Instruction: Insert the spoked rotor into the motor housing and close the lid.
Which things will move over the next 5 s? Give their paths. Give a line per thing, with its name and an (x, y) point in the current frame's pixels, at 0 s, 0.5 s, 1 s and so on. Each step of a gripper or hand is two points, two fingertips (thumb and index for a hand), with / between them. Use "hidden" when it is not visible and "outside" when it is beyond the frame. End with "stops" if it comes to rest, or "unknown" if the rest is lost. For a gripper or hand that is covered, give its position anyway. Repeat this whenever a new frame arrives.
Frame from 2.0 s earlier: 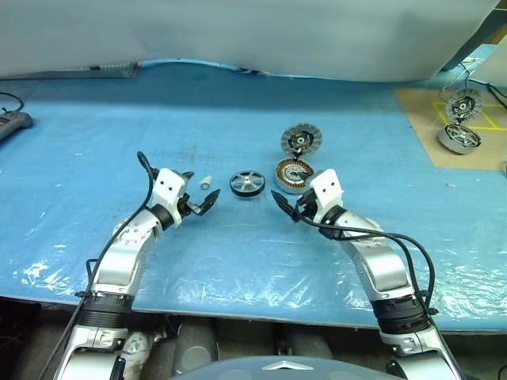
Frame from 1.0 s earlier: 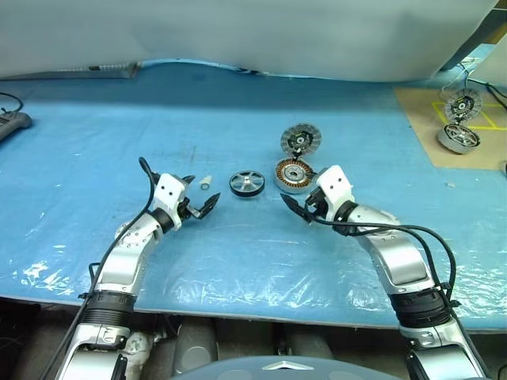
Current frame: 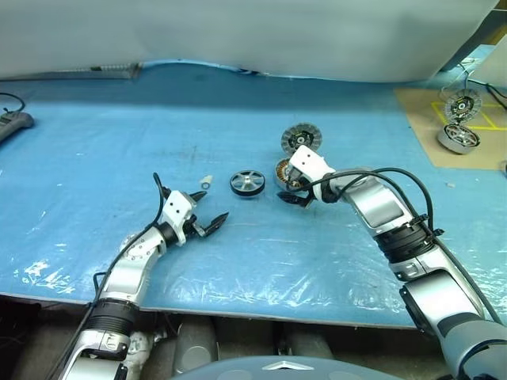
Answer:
motor housing with copper coils: (294, 176) (285, 189) (273, 205) (263, 218) (256, 221) stops
round metal motor lid: (301, 139) (293, 151) (283, 166) (274, 177) (258, 186) (261, 183) (264, 182) (265, 182) (263, 182) stops
small metal bearing: (205, 185) (204, 186) (204, 186) (202, 187) (202, 187) (205, 187) (207, 186) (212, 189) (221, 194) (240, 203) (259, 216)
left gripper: (208, 192)/(229, 212) (206, 189)/(228, 209) (205, 186)/(228, 206) (204, 184)/(227, 205) (205, 184)/(227, 205) (202, 179)/(225, 198) (199, 175)/(219, 189) (208, 180)/(221, 190) (220, 189)/(226, 197) (242, 198)/(245, 207) (263, 210)/(265, 219)
right gripper: (277, 194)/(288, 173) (269, 205)/(281, 185) (260, 218)/(272, 198) (250, 228)/(264, 209) (241, 234)/(259, 213) (259, 227)/(278, 206) (279, 223)/(298, 201) (281, 229)/(301, 209) (284, 240)/(302, 218) (283, 244)/(300, 221) (282, 245)/(299, 222)
human hand: outside outside outside outside outside outside outside outside (486, 336)/(502, 329) (498, 334)/(503, 324) (505, 332)/(505, 318)

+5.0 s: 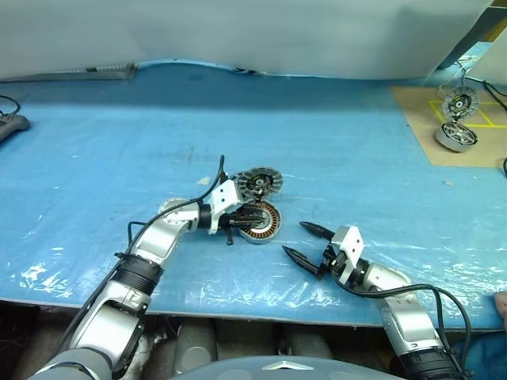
left gripper: (263, 210)/(265, 219) (266, 199)/(271, 221) (242, 208)/(244, 211) (233, 214)/(234, 217) (234, 215)/(236, 218) (235, 217)/(236, 220) (234, 219)/(235, 221) (234, 220)/(236, 222) (229, 208)/(230, 211) (219, 189)/(220, 191) (212, 173)/(213, 175)
right gripper: (282, 245)/(299, 222) (282, 245)/(299, 221) (288, 202)/(295, 192) (262, 214)/(266, 210) (256, 218)/(259, 214) (249, 216)/(251, 213) (257, 209)/(259, 205) (257, 209)/(260, 206) (262, 213)/(264, 210) (271, 214)/(274, 211) (280, 215)/(282, 212)
human hand: (505, 332)/(505, 318) (504, 332)/(503, 315) (504, 331)/(503, 314) (504, 331)/(502, 314) (502, 332)/(500, 314) (501, 333)/(499, 314) stops

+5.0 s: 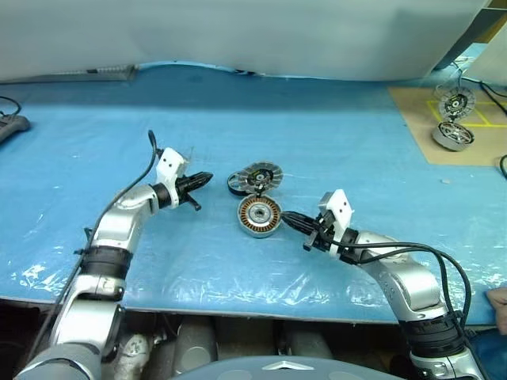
spoked rotor: (245, 183) (247, 183) (248, 184) (250, 185) (250, 185) (251, 184) (255, 181) (256, 178) stops
left gripper: (212, 173)/(213, 175) (224, 168)/(228, 176) (236, 163)/(243, 176) (242, 169)/(251, 186) (247, 175)/(253, 188) (249, 179)/(250, 183) (230, 177)/(231, 180) (220, 175)/(221, 179) (243, 158)/(247, 168) (256, 173)/(257, 180) (258, 180)/(258, 185)
right gripper: (280, 215)/(282, 212) (283, 218)/(285, 215) (286, 220)/(288, 217) (287, 218)/(289, 216) (288, 217)/(290, 214) stops
human hand: (500, 331)/(497, 311) (502, 333)/(499, 314) (503, 336)/(501, 318) (504, 336)/(503, 319) (505, 337)/(503, 320) stops

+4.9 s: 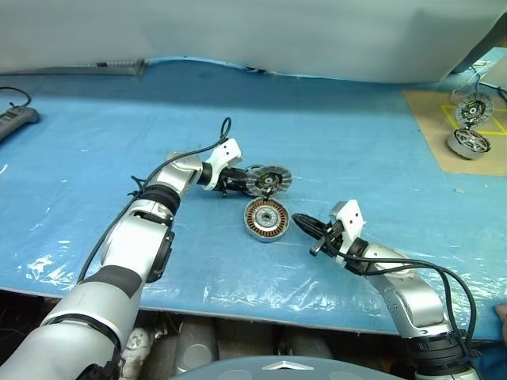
spoked rotor: (257, 177) (254, 174) (233, 174) (217, 209) (251, 203) (270, 203) (263, 211) (263, 213) stops
left gripper: (257, 180)/(257, 185) (256, 176)/(255, 181) (232, 174)/(231, 180) (214, 207)/(212, 217) (245, 199)/(244, 211) (263, 198)/(263, 210) (257, 207)/(256, 218) (251, 208)/(250, 217) (242, 207)/(242, 213) (234, 207)/(234, 210) (230, 193)/(231, 195)
right gripper: (292, 216)/(293, 214) (292, 215)/(293, 213) (293, 213)/(295, 211) (295, 216)/(296, 214) (295, 225)/(297, 222) (294, 229)/(297, 226) (293, 229)/(296, 226) (295, 224)/(297, 221) (301, 215)/(303, 212) (307, 207)/(309, 203) (264, 211)/(266, 208)

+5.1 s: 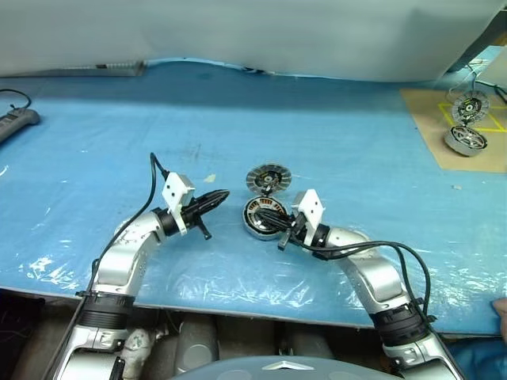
motor housing with copper coils: (265, 218) (262, 215) (261, 215) (260, 214) (259, 215) (260, 222) (261, 229) stops
round metal motor lid: (269, 179) (265, 177) (263, 176) (261, 175) (261, 182) (261, 202) (261, 222) (260, 212) (261, 184) stops
spoked rotor: (265, 215) (262, 212) (261, 212) (260, 210) (259, 209) hidden hidden (261, 226) stops
left gripper: (229, 190)/(230, 192) (227, 192)/(228, 196) (230, 214)/(231, 216) (233, 206)/(234, 209) (232, 202)/(233, 205) (231, 202)/(231, 205) (229, 202)/(230, 205) (229, 206)/(230, 209) (232, 207)/(233, 209) (231, 210)/(232, 213) (241, 231)/(242, 234)
right gripper: (254, 213)/(257, 210) (246, 213)/(248, 210) (293, 187)/(295, 184) (274, 164)/(276, 160) (265, 171)/(266, 168) (271, 185)/(273, 182) (277, 199)/(279, 196) (295, 212)/(297, 209) (292, 206)/(294, 203) (297, 190)/(299, 187) (266, 171)/(269, 167)
human hand: (504, 335)/(501, 317) (502, 332)/(493, 311) (504, 328)/(494, 308) (505, 323)/(498, 305) (505, 319)/(497, 302) outside outside (260, 242)/(239, 207) (250, 169)/(262, 171) outside outside

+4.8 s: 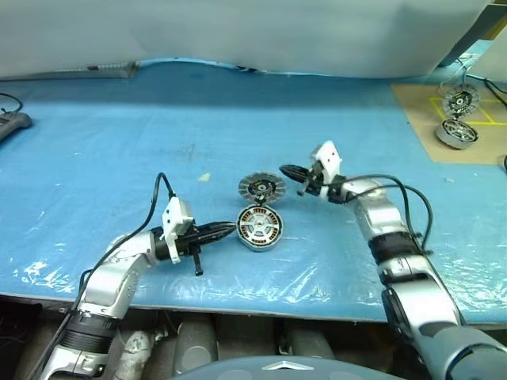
round metal motor lid: (261, 188) (264, 186) (262, 206) (259, 222) (259, 221) (259, 220) (260, 221) stops
left gripper: (236, 223)/(237, 227) (249, 241)/(249, 245) (246, 242)/(246, 245) (235, 238)/(235, 242) (233, 232)/(233, 236) (231, 226)/(231, 230) (222, 220)/(223, 223) (219, 218)/(220, 221) (221, 217)/(222, 220) stops
right gripper: (279, 169)/(281, 165) (248, 174)/(250, 170) (256, 198)/(257, 194) (261, 234)/(261, 230) (267, 226)/(268, 222) (274, 218)/(275, 213) (252, 215)/(262, 198) (241, 224)/(257, 198) (244, 231)/(258, 206) (252, 231)/(262, 206) (248, 228)/(259, 204)

